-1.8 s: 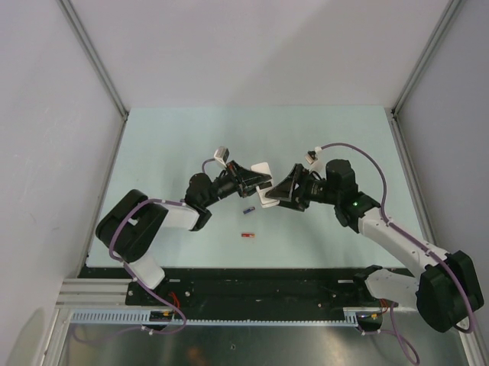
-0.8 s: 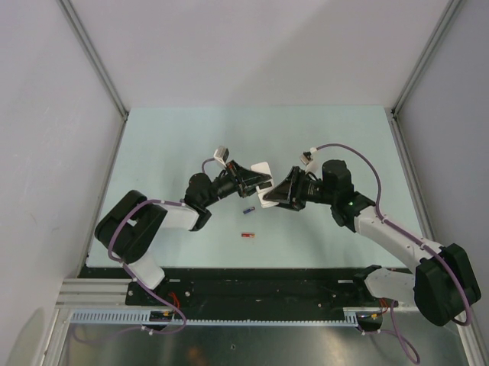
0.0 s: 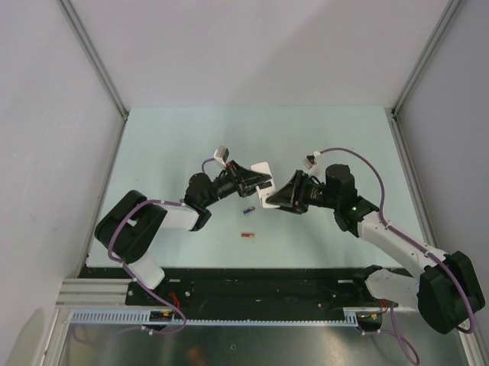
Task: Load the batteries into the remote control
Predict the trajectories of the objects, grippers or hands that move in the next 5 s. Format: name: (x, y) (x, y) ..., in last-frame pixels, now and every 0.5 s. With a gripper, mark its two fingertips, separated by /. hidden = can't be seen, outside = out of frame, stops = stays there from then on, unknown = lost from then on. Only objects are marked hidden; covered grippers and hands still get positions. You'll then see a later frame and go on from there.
white remote control: (264, 185) (265, 188) (267, 191) (267, 193) (267, 195) (267, 196) (267, 197) (268, 197) (262, 198) (254, 200) (243, 205)
white battery cover: (269, 201) (269, 204) (270, 207) (269, 209) (268, 211) (269, 213) (269, 213) (270, 214) (268, 223) (266, 235) (265, 243)
robot's left gripper: (271, 178)/(271, 176) (272, 181)/(272, 179) (273, 184)/(273, 182) (274, 187)/(274, 185) (274, 188)/(274, 187) (275, 190)/(275, 188) (275, 191)/(275, 189) (275, 191)/(275, 189) (274, 195)/(274, 193) (267, 193)/(267, 192) (245, 199)/(245, 197)
robot's right gripper: (267, 200)/(272, 204) (267, 202)/(271, 206) (267, 205)/(271, 209) (266, 208)/(270, 212) (264, 209)/(268, 213) (264, 210)/(268, 214) (264, 210)/(268, 215) (265, 206)/(270, 212) (265, 202)/(271, 209) (272, 194)/(278, 201) (272, 224)/(285, 223)

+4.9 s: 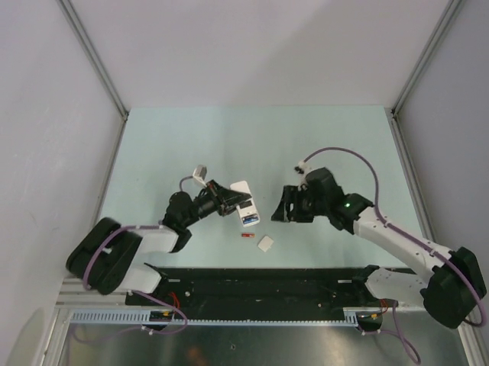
white remote control: (245, 204) (227, 218) stops
white battery cover: (265, 243) (265, 243) (265, 243) (265, 243) (270, 236) (292, 204) (286, 207) stops
robot's left gripper: (249, 196)/(250, 194) (230, 209)/(230, 208) (230, 214)/(230, 213) (230, 215)/(231, 214) (230, 215)/(231, 214) (231, 211)/(232, 210) (232, 209)/(233, 208) (233, 210)/(234, 209) stops
robot's right gripper: (273, 218)/(286, 218) (262, 243)/(282, 235) (258, 246)/(275, 232) (261, 247)/(273, 235) (267, 237)/(277, 230) (290, 199)/(300, 206) (288, 202)/(295, 212) (284, 201)/(299, 215) (282, 207)/(301, 201) (278, 210)/(293, 202) (280, 209)/(290, 205)

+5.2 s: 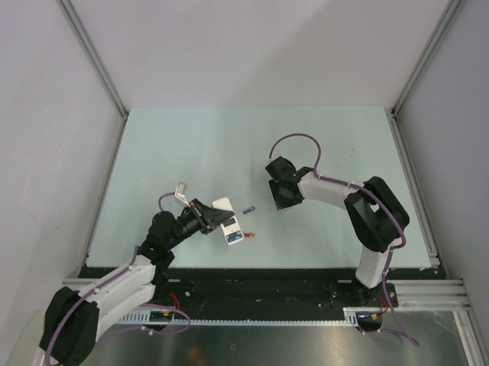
white battery cover: (285, 206) (277, 200) (275, 199) (275, 199) (275, 199) (275, 199) hidden hidden (275, 199) stops
robot's right gripper: (281, 207)/(290, 205) (282, 202)/(291, 206) (280, 203)/(293, 210) (270, 201)/(283, 191) (271, 212)/(280, 197) (269, 208)/(276, 194) (268, 206)/(275, 195) (262, 211)/(274, 198) (269, 199)/(282, 187) (265, 203)/(276, 191) (266, 207)/(276, 196)

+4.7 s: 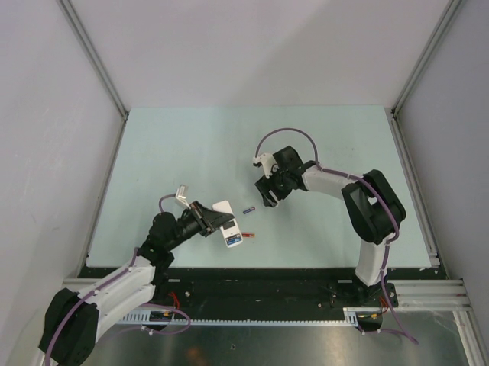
robot's right gripper: (266, 204)/(277, 193) (266, 211)/(277, 200) (266, 213)/(279, 203) (261, 218)/(276, 210) (260, 214)/(280, 207) (260, 210)/(279, 208) (259, 210)/(277, 209) (259, 212)/(275, 210) (260, 212)/(276, 210) (262, 212)/(275, 210) (264, 212)/(273, 211)

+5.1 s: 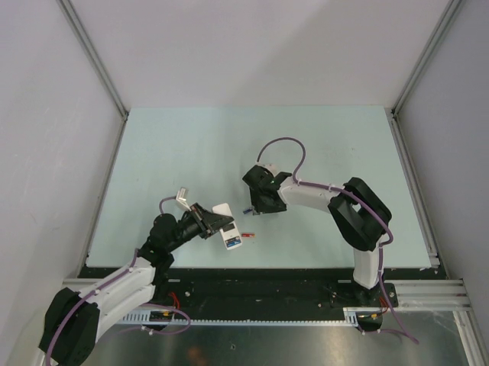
white remote control: (227, 226) (227, 226) (227, 226) (227, 226) (227, 226) (227, 226) (228, 224) (233, 215) (245, 206) (250, 197) (251, 199)
robot's left gripper: (231, 219)/(232, 218) (231, 218)/(232, 217) (231, 219)/(232, 218) (231, 219)/(232, 218) (231, 219)/(232, 218) (231, 218)/(232, 217) (231, 218)/(232, 217) (235, 207)/(236, 205) (248, 199)/(249, 198) (257, 187)/(257, 186) (255, 191)/(256, 190)
robot's right gripper: (260, 213)/(276, 211) (256, 210)/(277, 211) (257, 207)/(275, 212) (260, 209)/(276, 212) (261, 209)/(274, 211) (261, 209)/(273, 210) (274, 219)/(286, 218) (282, 223)/(295, 219) (279, 225)/(292, 220) (268, 232)/(280, 225) (265, 225)/(277, 218)

